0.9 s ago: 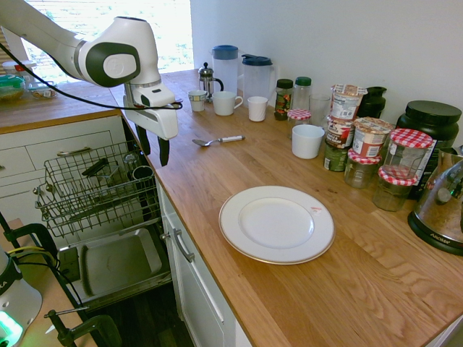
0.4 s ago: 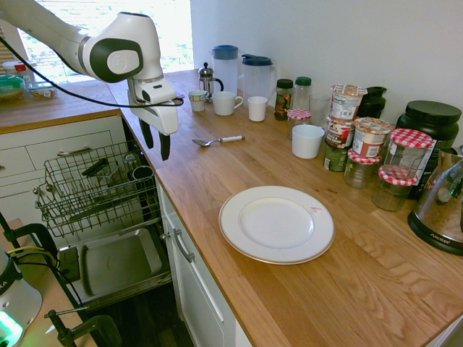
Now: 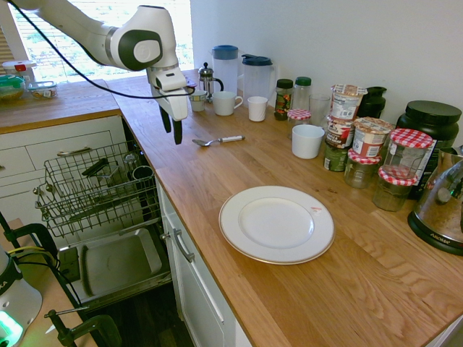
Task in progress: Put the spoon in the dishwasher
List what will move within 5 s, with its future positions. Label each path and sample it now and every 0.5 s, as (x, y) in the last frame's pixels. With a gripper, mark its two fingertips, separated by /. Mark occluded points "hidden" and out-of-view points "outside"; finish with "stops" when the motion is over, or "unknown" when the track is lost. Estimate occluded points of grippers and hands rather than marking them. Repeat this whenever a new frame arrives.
metal spoon with white handle: (218, 141) (218, 141) (218, 141) (218, 141) (218, 141) (218, 141) (218, 142) (220, 142) (207, 127) (168, 117) (147, 119)
gripper: (178, 143)/(169, 133) (201, 137)/(195, 127) (212, 141)/(209, 131) (213, 146)/(212, 136) (213, 148)/(212, 138) (214, 148)/(213, 140) (215, 146)/(215, 141) (216, 144)/(216, 143) (205, 127)/(205, 126) (161, 116)/(161, 116) (142, 120)/(142, 120)

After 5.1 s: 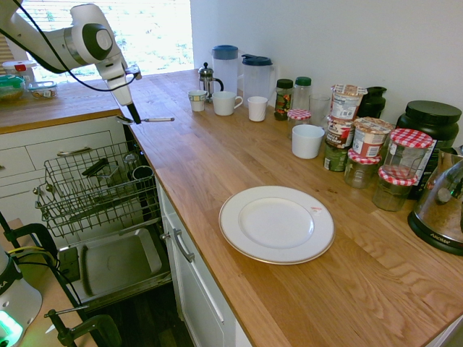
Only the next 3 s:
metal spoon with white handle: (145, 120) (109, 140) (100, 163) (94, 174) (90, 185) (90, 197) (90, 209)
gripper: (137, 123)/(137, 123) (106, 140)/(105, 140) (90, 165)/(90, 165) (89, 175)/(89, 175) (83, 187)/(83, 187) (84, 197)/(84, 197) (85, 197)/(85, 196)

